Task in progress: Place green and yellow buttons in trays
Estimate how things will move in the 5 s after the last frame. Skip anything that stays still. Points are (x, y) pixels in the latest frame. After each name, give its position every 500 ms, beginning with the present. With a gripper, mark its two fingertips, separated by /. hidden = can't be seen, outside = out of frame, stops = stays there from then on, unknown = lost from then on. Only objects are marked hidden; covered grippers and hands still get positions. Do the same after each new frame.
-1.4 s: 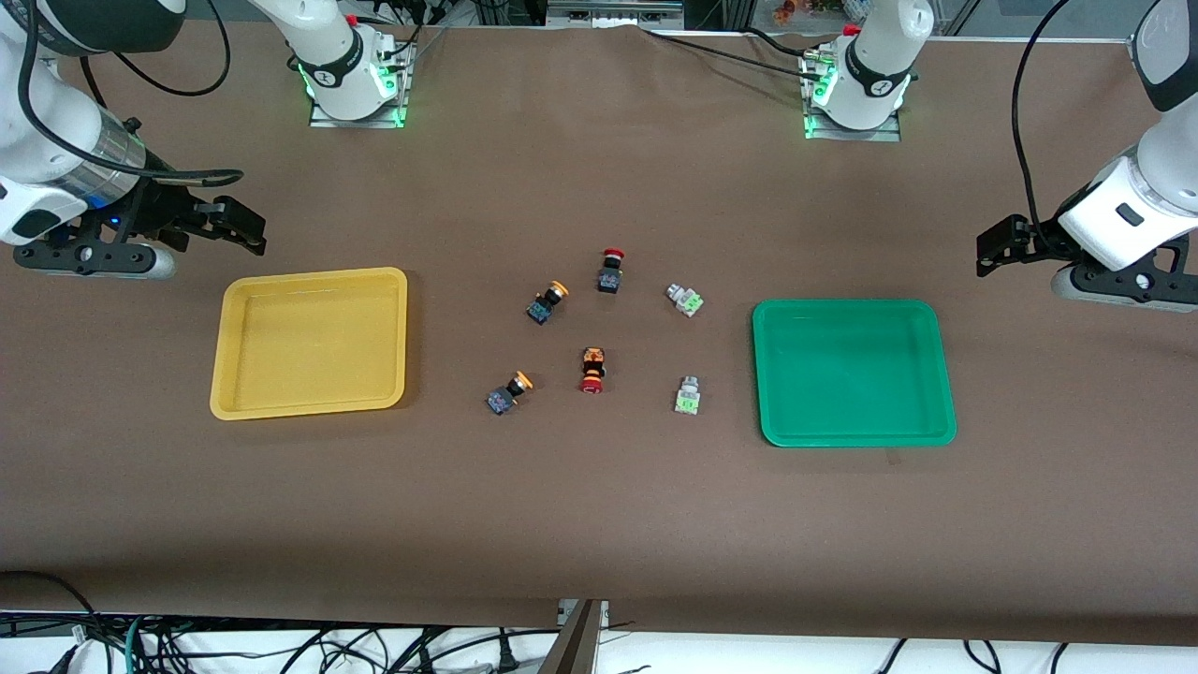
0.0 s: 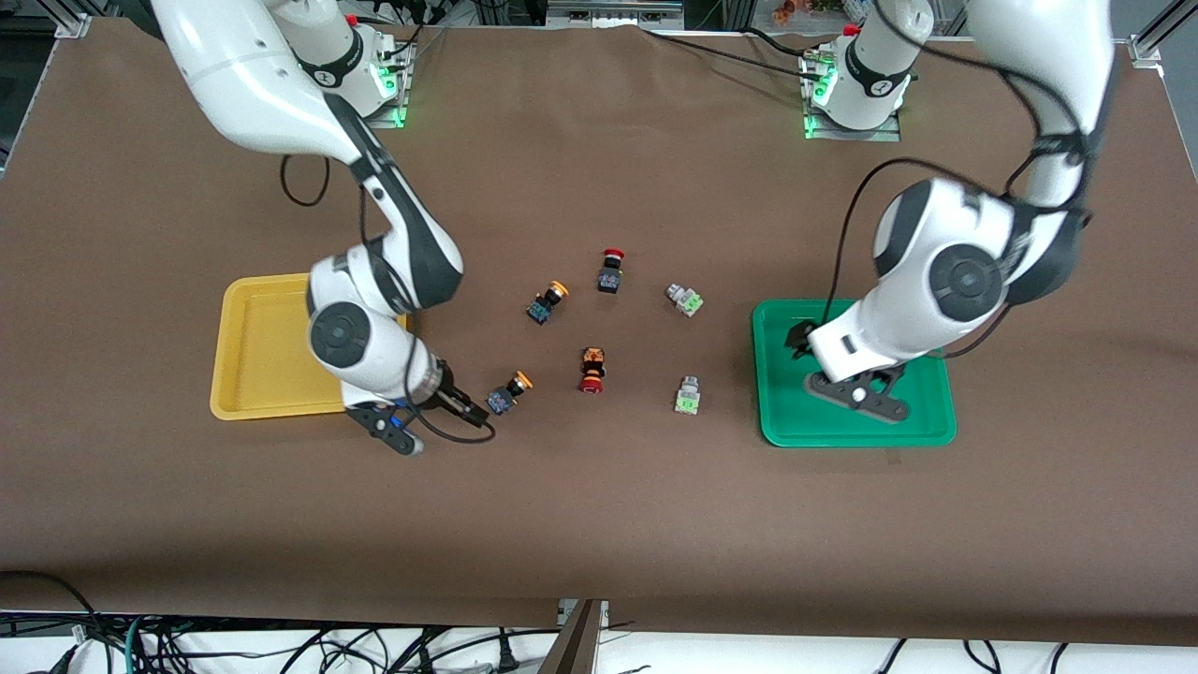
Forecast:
yellow-capped black button: (509, 391) (509, 391) (509, 391) (449, 380) (361, 358) (348, 348) stops
yellow-capped black button: (547, 301) (547, 301) (547, 301) (547, 301) (547, 301) (547, 301) (547, 301) (547, 301) (514, 306) (426, 318) (339, 330)
green and white button: (687, 395) hidden hidden hidden hidden hidden hidden hidden (827, 367) stops
robot's left gripper: (794, 357)/(849, 377) (678, 374)/(727, 394) (660, 391)/(706, 409) (671, 394)/(695, 404) (708, 380)/(730, 388) (822, 359)/(845, 364) (809, 359)/(850, 369) (732, 312)/(784, 303) (680, 312)/(719, 285) (667, 305)/(696, 285) (673, 305)/(690, 293)
robot's right gripper: (442, 388)/(482, 417) (502, 376)/(531, 411) (509, 380)/(528, 402) (454, 374)/(467, 384) (350, 346)/(366, 353) (352, 330)/(383, 345) (494, 293)/(530, 324) (532, 285)/(565, 315) (542, 291)/(560, 308) (459, 301)/(473, 310) (319, 317)/(336, 321)

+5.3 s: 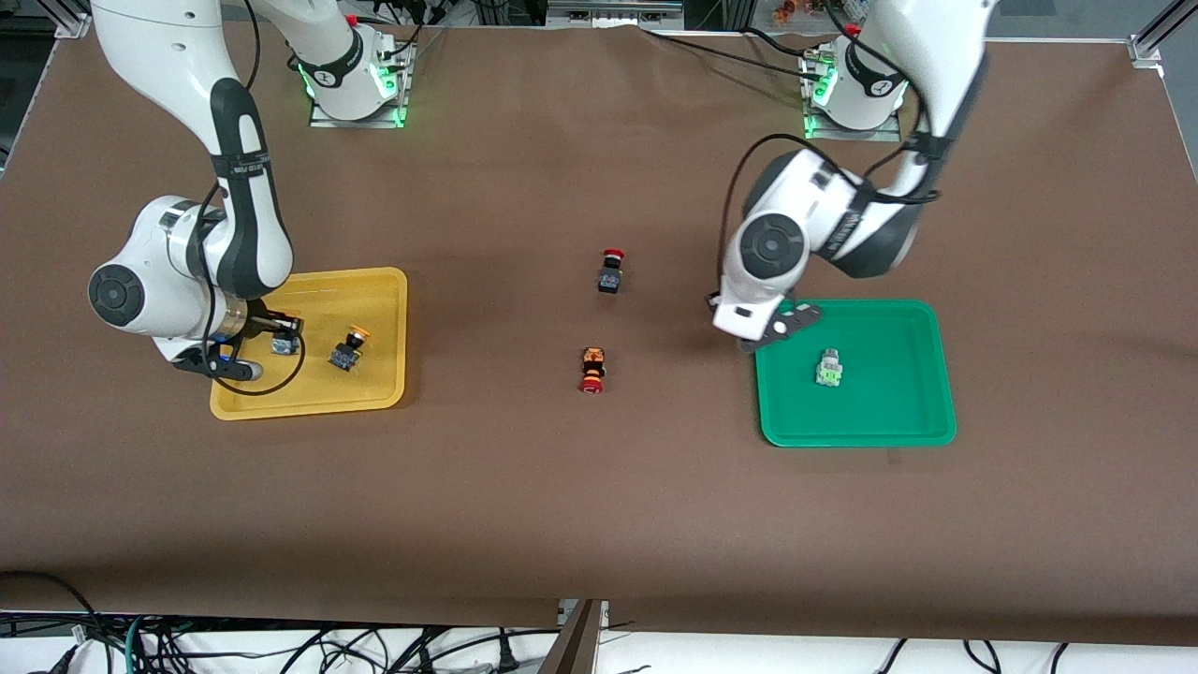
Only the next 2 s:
robot's left gripper: (729, 299)/(750, 290) (854, 342)/(879, 341) (859, 354)/(897, 362) (911, 318)/(978, 326) (1005, 269)/(1084, 275)
robot's right gripper: (281, 323)/(299, 326) (292, 321)/(340, 334) (275, 286)/(333, 296) (232, 250)/(295, 256) (201, 250)/(264, 254)

